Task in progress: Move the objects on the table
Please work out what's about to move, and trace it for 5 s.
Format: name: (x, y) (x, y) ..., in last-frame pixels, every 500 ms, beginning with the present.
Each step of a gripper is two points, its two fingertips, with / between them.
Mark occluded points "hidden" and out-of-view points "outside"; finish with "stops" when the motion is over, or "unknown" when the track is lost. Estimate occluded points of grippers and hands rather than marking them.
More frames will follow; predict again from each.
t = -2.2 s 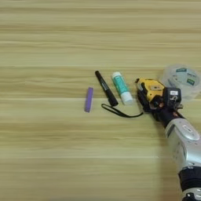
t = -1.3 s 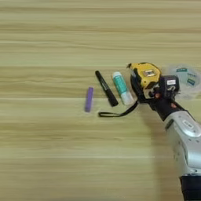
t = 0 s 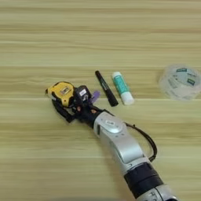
yellow and black tape measure: (62, 94) (57, 94) (57, 95) (58, 96) stops
purple rectangular eraser: (91, 100) (89, 101) (89, 101) hidden (93, 114) stops
green and white glue stick: (123, 88) (123, 88) (123, 88) (123, 88) (123, 88) (123, 88) (124, 88) (125, 88) (126, 88) (130, 87) (145, 85)
black robot gripper: (52, 100)/(70, 87) (47, 100)/(64, 86) (48, 103)/(66, 87) (49, 103)/(71, 85) (54, 94)/(82, 78) (77, 89)/(104, 76) (93, 90)/(120, 80) (109, 91)/(135, 84) (119, 91)/(142, 85) (123, 90)/(141, 85) (141, 89)/(152, 86)

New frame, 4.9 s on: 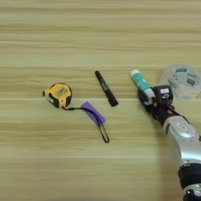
green and white glue stick: (143, 84) (152, 85) (157, 86) stops
black marker pen: (106, 89) (106, 89) (106, 89) (106, 89) (106, 89) (106, 89) (106, 89) (108, 88) (118, 87) (130, 86) (136, 87)
black robot gripper: (139, 89)/(150, 86) (147, 89)/(160, 87) (147, 82)/(166, 79) (130, 77)/(156, 70) (109, 88)/(136, 79) (103, 98)/(128, 89) (104, 98)/(124, 91) (107, 96)/(119, 92) (119, 95)/(127, 91) (129, 94)/(138, 91) (133, 94)/(144, 91)

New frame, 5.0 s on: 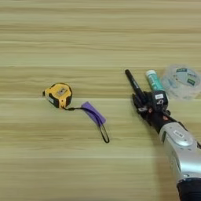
purple rectangular eraser: (94, 114) (94, 114) (94, 114) (94, 114) (94, 114) (94, 114) (94, 114) (94, 114) (94, 113) (96, 110) (100, 105)
black robot gripper: (133, 94)/(144, 91) (129, 85)/(149, 80) (132, 94)/(159, 80) (124, 112)/(149, 92) (112, 124)/(132, 101) (106, 126)/(124, 103) (100, 129)/(116, 104) (91, 128)/(107, 105) (90, 115)/(107, 101) (92, 113)/(103, 104) (96, 108)/(104, 103)

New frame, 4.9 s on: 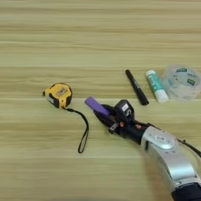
yellow and black tape measure: (58, 95) (58, 95) (58, 95) (58, 95) (58, 95) (58, 95) (58, 95) (58, 95) (58, 95) (60, 93) (70, 84)
purple rectangular eraser: (97, 107) (110, 98) (119, 94) (119, 94) (118, 94) stops
black robot gripper: (94, 111)/(101, 105) (106, 100)/(115, 96) (114, 96)/(124, 92) (108, 97)/(121, 90) (94, 99)/(112, 88) (81, 101)/(102, 85) (59, 102)/(80, 83) (52, 102)/(73, 83) (50, 102)/(68, 85) (51, 99)/(67, 84) (61, 89)/(77, 77)

